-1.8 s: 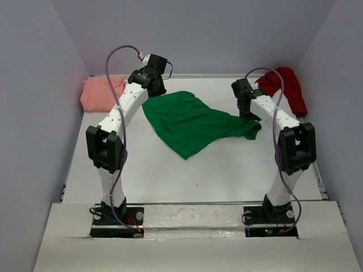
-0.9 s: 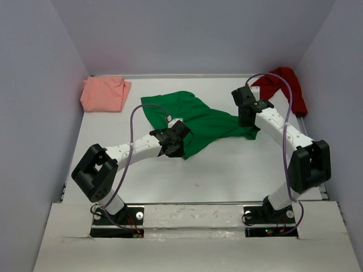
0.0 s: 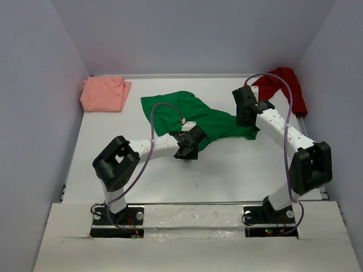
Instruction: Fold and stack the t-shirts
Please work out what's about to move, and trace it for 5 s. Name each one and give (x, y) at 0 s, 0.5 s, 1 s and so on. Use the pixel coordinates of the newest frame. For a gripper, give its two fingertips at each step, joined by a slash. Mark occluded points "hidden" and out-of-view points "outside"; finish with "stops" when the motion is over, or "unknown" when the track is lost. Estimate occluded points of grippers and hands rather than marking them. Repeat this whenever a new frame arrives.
green t-shirt: (193, 121) (193, 121) (192, 120) (192, 118) (189, 117) (181, 114) stops
robot's left gripper: (183, 156)/(193, 157) (188, 155)/(188, 155) (183, 132)/(183, 132) (175, 109)/(175, 109) (163, 106)/(163, 106) (149, 103)/(156, 102) (152, 105)/(159, 104) (152, 106)/(159, 105) (155, 104)/(155, 104) (151, 102)/(159, 100) (154, 101)/(162, 99)
robot's right gripper: (244, 123)/(254, 123) (244, 123)/(253, 123) (243, 125)/(252, 125) (243, 124)/(252, 123) (242, 126)/(251, 125) (240, 126)/(249, 126) (233, 131)/(242, 131) (234, 137)/(234, 137) (237, 122)/(237, 122) (233, 117)/(244, 117) (231, 120)/(241, 119)

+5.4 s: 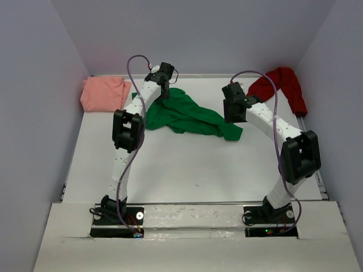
robot's left gripper: (155, 101)/(163, 99) (153, 101)/(160, 99) (152, 102)/(159, 100) (158, 102)/(158, 102) (160, 107)/(160, 107) (151, 81)/(151, 81) (150, 87)/(150, 87) (150, 89)/(150, 89) (151, 91)/(151, 91) (153, 92)/(153, 92) (154, 95)/(154, 95)
robot's right gripper: (230, 121)/(240, 120) (230, 121)/(240, 120) (230, 121)/(240, 120) (229, 123)/(239, 122) (229, 126)/(239, 125) (230, 130)/(241, 129) (233, 136)/(244, 135) (235, 136)/(235, 136) (229, 134)/(241, 134) (230, 131)/(231, 131) (227, 114)/(227, 114)

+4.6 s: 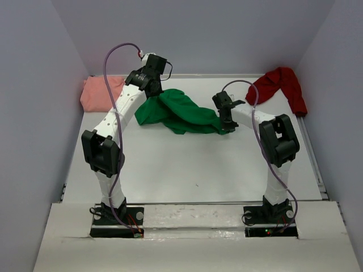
green t-shirt: (180, 114) (181, 113) (181, 114) (182, 115) (181, 115) (180, 114) (180, 114) (180, 115) (181, 115) (185, 112) (194, 108)
robot's left gripper: (153, 93)/(153, 93) (155, 95)/(155, 95) (157, 98)/(157, 98) (159, 97)/(159, 97) (164, 107)/(164, 107) (168, 108)/(168, 108) (169, 107)/(169, 107) (169, 108)/(169, 108) (169, 108)/(169, 108) (162, 84)/(162, 84) (93, 82)/(93, 82)
robot's right gripper: (230, 129)/(230, 129) (228, 112)/(228, 112) (229, 81)/(229, 81) (220, 94)/(230, 92) (219, 127)/(228, 127) (215, 130)/(225, 129) (217, 134)/(221, 134) (218, 131)/(224, 131) (222, 129)/(222, 129) (260, 56)/(260, 56) (305, 39)/(305, 39)

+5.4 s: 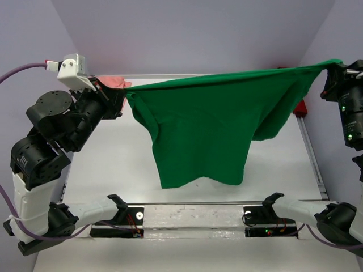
green t-shirt: (213, 120) (211, 109) (196, 116) (193, 119) stops
robot's left gripper: (123, 89)/(123, 89) (125, 82)/(125, 82) (137, 87)/(137, 87) (136, 77)/(136, 77) (116, 80)/(133, 75) (135, 120)/(151, 115) (141, 148)/(152, 144) (138, 147)/(148, 143) (138, 149)/(147, 144) (141, 151)/(148, 147) (145, 149)/(145, 149)
robot's right gripper: (335, 59)/(335, 59) (294, 56)/(294, 56) (246, 62)/(246, 62) (238, 67)/(238, 67) (250, 70)/(269, 67) (242, 113)/(259, 114) (244, 131)/(260, 133) (244, 129)/(260, 131) (244, 128)/(261, 130) (245, 126)/(262, 129) (247, 139)/(263, 143)

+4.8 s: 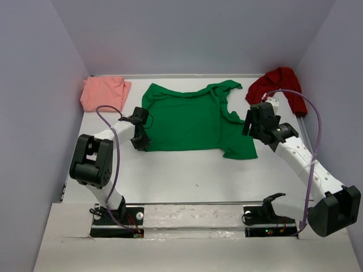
green t-shirt: (193, 121) (192, 121) (188, 122) stops
robot's left gripper: (145, 149)/(145, 149) (145, 148)/(145, 148) (136, 141)/(136, 141) (130, 142)/(130, 142) (131, 142)/(131, 142) (132, 143)/(132, 143) (133, 142)/(133, 142) (133, 144)/(133, 144) stops
robot's right gripper: (248, 129)/(264, 133) (245, 144)/(259, 150) (244, 153)/(258, 160) (238, 158)/(249, 163) (234, 166)/(244, 171) (239, 165)/(246, 169) (235, 165)/(242, 169) (239, 163)/(244, 167) (243, 163)/(243, 163) (244, 162)/(244, 162) (246, 145)/(246, 145)

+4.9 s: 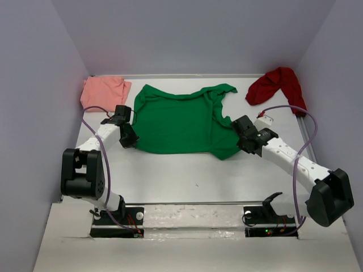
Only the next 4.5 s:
green t-shirt: (186, 123) (185, 118) (187, 112) (189, 106) (192, 100) (198, 88) (212, 82) (218, 117) (200, 134) (193, 132)
robot's left gripper: (135, 145)/(135, 145) (131, 131)/(131, 131) (116, 105)/(116, 105) (105, 76)/(105, 76) (119, 48)/(119, 48) (135, 46)/(135, 46) (102, 49)/(102, 49) (97, 60)/(97, 60) (136, 92)/(136, 92) (138, 106)/(138, 106)
robot's right gripper: (246, 145)/(246, 145) (251, 133)/(251, 133) (271, 82)/(271, 82) (306, 43)/(306, 43) (293, 26)/(293, 26) (278, 18)/(278, 18) (349, 11)/(349, 11) outside (248, 53)/(248, 53) (240, 76)/(240, 76)

